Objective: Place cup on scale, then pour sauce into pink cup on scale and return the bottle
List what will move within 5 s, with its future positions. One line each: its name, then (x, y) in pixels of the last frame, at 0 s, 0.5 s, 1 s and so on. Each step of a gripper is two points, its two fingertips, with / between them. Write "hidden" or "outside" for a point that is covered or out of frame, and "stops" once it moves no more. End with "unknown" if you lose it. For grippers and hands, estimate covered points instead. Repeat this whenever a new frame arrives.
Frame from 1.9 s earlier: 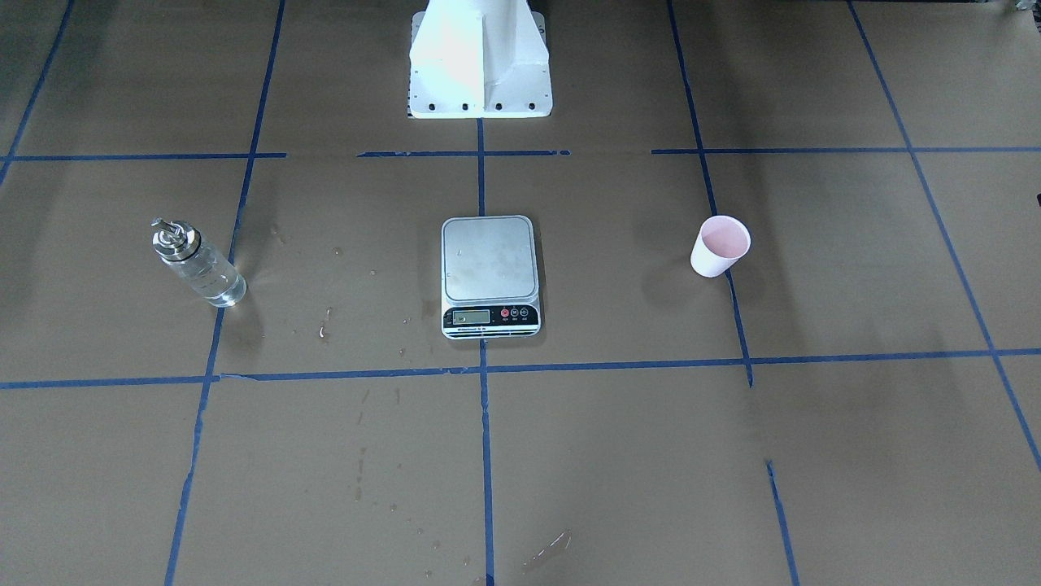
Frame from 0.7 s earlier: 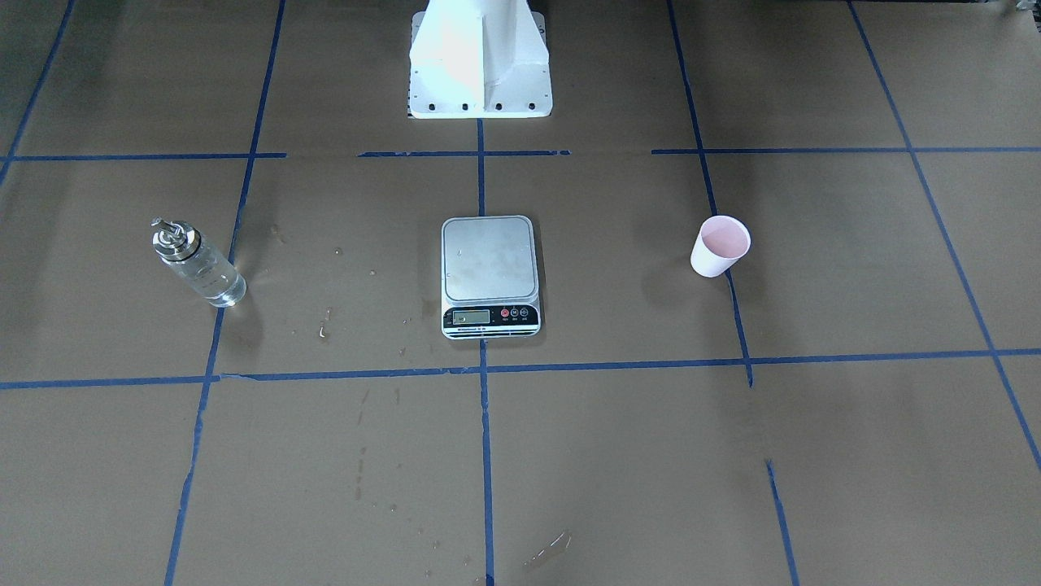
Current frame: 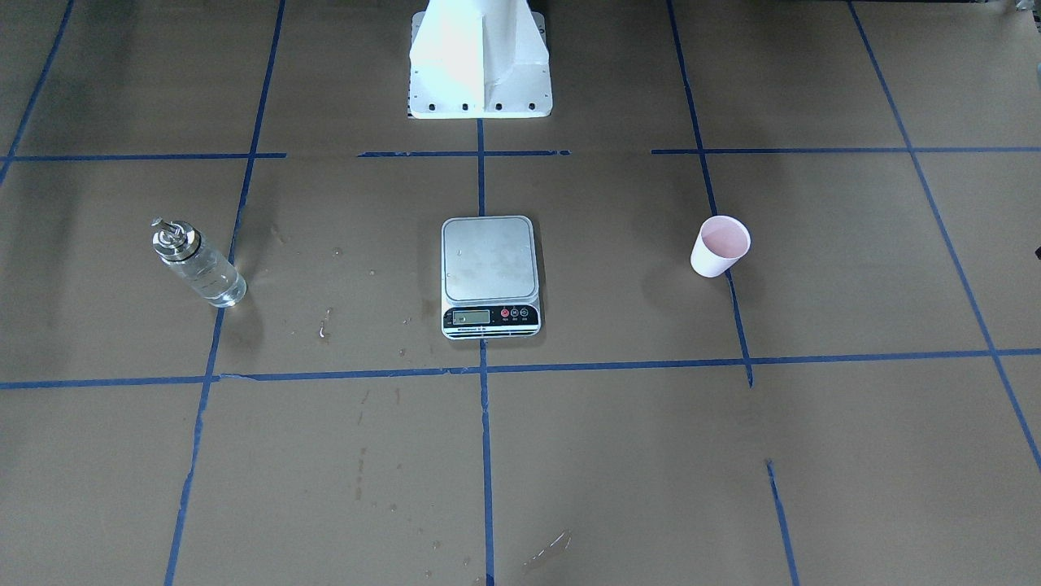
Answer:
pink cup: (719, 246) (719, 246) (719, 246) (719, 246) (719, 246) (719, 246) (719, 246) (648, 243) (577, 240) (512, 239) (490, 248)
right gripper: outside outside (797, 264)/(851, 277) (775, 257)/(818, 265) (753, 249)/(785, 254) (744, 245)/(766, 249) (740, 241)/(753, 246) (669, 237)/(680, 242) (598, 234)/(607, 239) (533, 233)/(542, 237) (509, 243)/(523, 245)

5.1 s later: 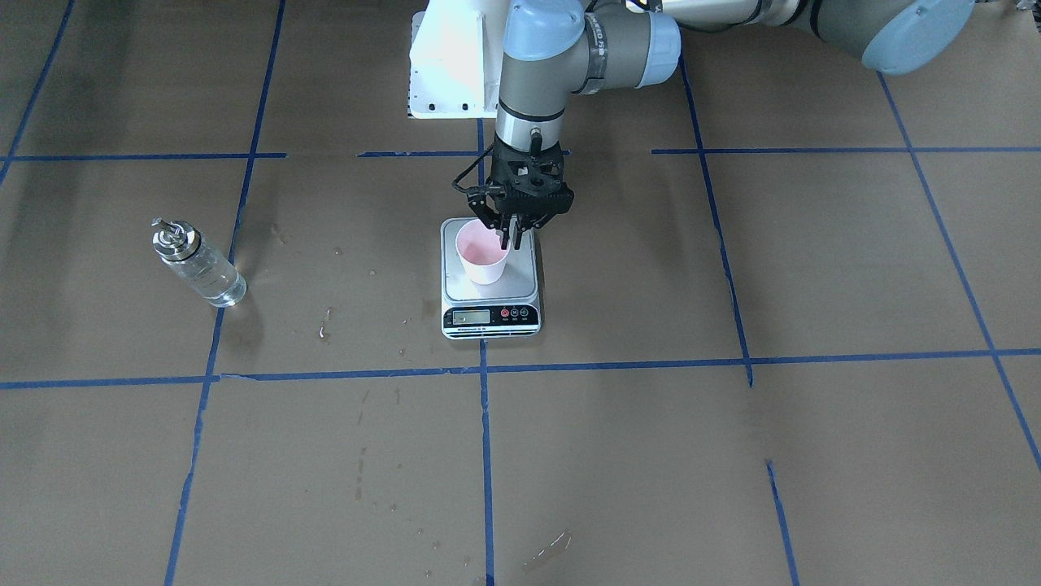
left gripper: outside outside outside outside outside (20, 211)/(91, 192) (68, 209)/(139, 195) (116, 208)/(186, 198) (154, 220)/(223, 215) (163, 237)/(239, 237) (163, 250)/(238, 248)
right gripper: (503, 246)/(517, 247) (566, 214)/(608, 225) (629, 182)/(699, 203) (861, 208)/(899, 223) (1026, 226)/(1039, 238) outside outside outside outside outside outside

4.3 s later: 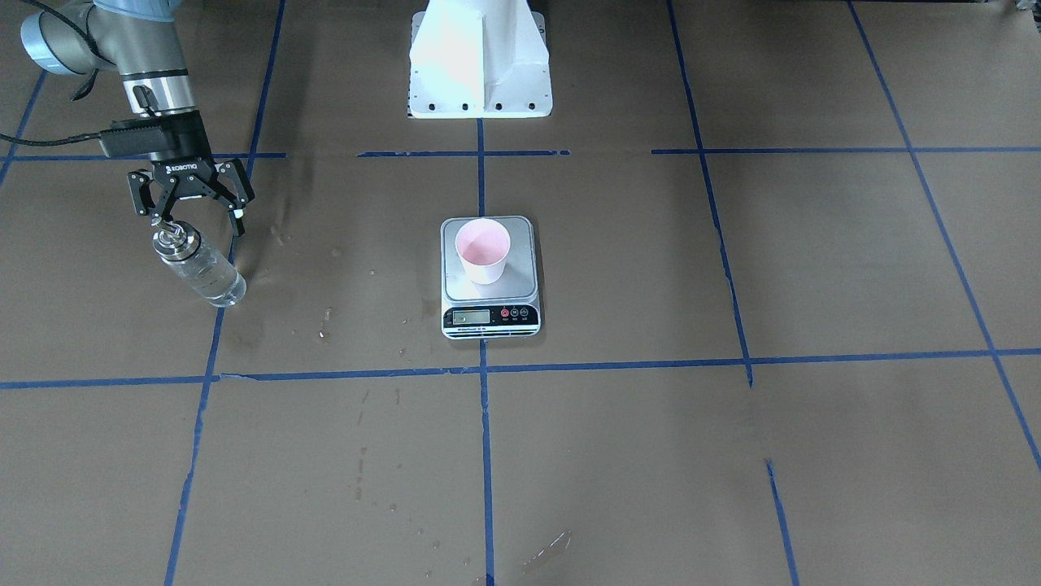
clear glass bottle with metal spout: (200, 264) (200, 264) (200, 264) (200, 264) (200, 264) (200, 264) (203, 265) (205, 267) (224, 269) (245, 271) (267, 273)
left gripper: (163, 231)/(239, 233) (163, 244)/(238, 244) (164, 257)/(237, 254) (164, 269)/(236, 264) (164, 271)/(236, 266) (165, 274)/(236, 269) (171, 278)/(233, 273) (176, 281)/(231, 276) (196, 285)/(252, 279) (219, 289)/(276, 282) (241, 293)/(301, 285)

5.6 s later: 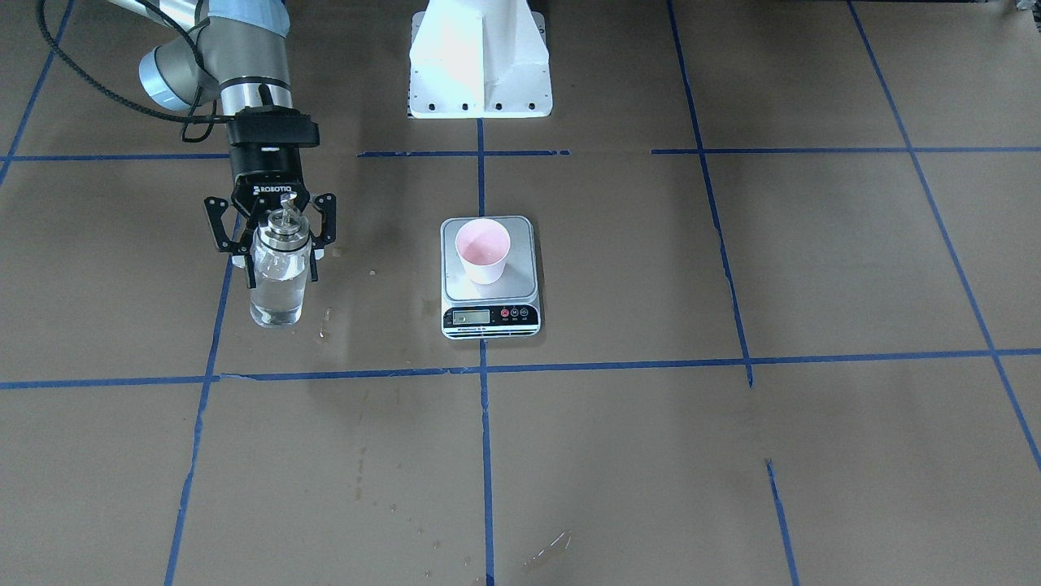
clear glass bottle with metal spout: (280, 265) (301, 265) (322, 264) (335, 266) (343, 270) (352, 273) (358, 267) (364, 259) (369, 251) stops
left gripper: (252, 286)/(314, 278) (281, 278)/(329, 276) (311, 269)/(344, 274) (327, 270)/(354, 276) (339, 274)/(363, 279) (351, 278)/(371, 283) (360, 271)/(376, 278) (368, 261)/(381, 273) (376, 252)/(385, 267) stops

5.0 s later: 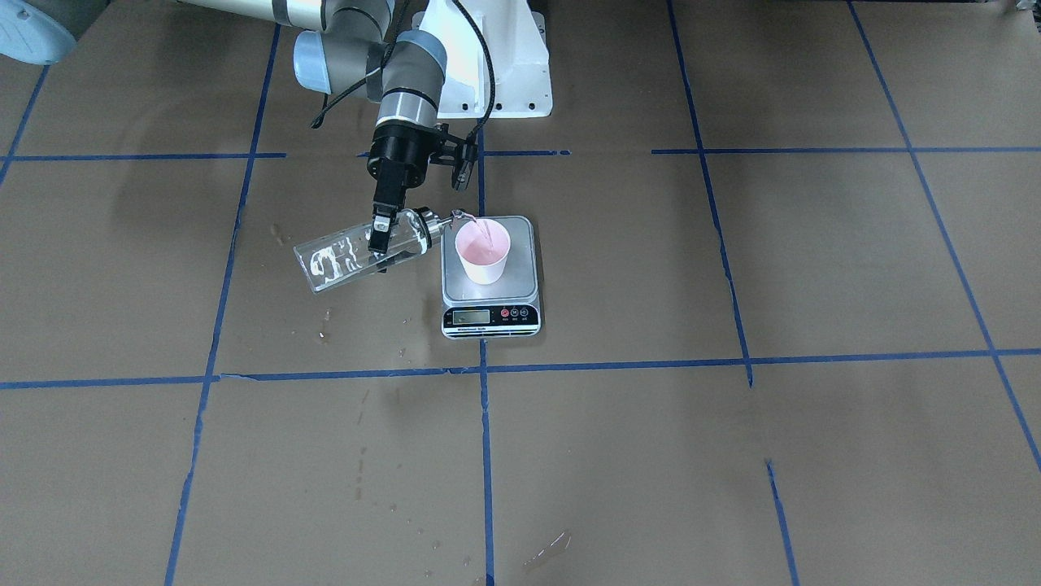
clear glass bottle with metal spout: (369, 251) (369, 250) (369, 249) (373, 251) (364, 248) (343, 239) (322, 231) (257, 240) (226, 248) (224, 254) (228, 256)
left gripper: (377, 252)/(385, 267) (377, 251)/(385, 267) (376, 249)/(385, 267) (373, 252)/(394, 267) (354, 254)/(388, 263) (324, 253)/(371, 257) (294, 252)/(353, 251) (230, 260)/(287, 256) (198, 267)/(253, 262) stops

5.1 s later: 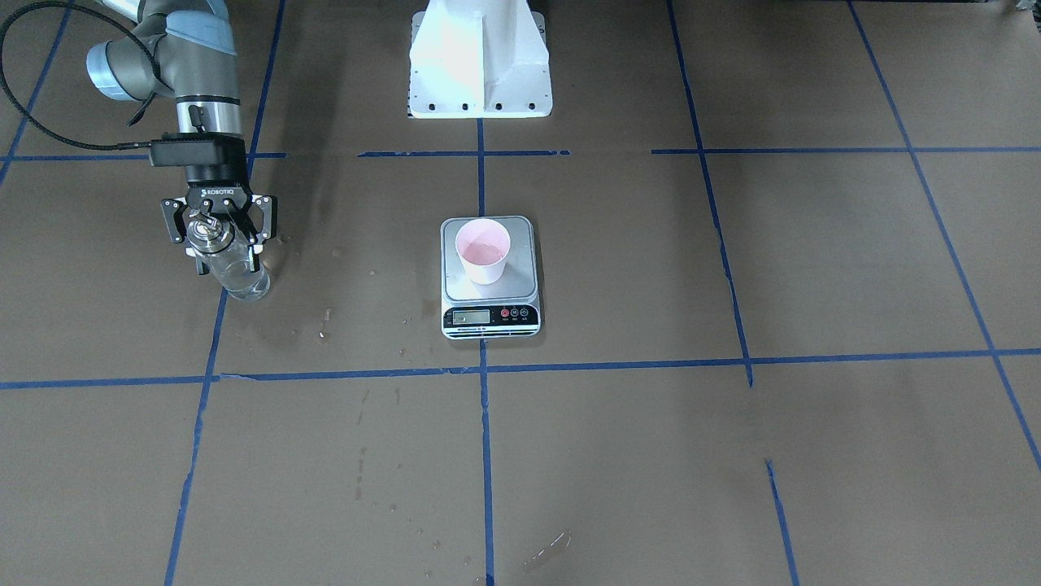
left gripper: (202, 273)/(255, 269) (197, 272)/(259, 267) (192, 271)/(262, 266) (193, 268)/(266, 263) (196, 256)/(269, 251) (201, 221)/(271, 218) (127, 220)/(198, 217) (40, 223)/(112, 221) outside outside outside

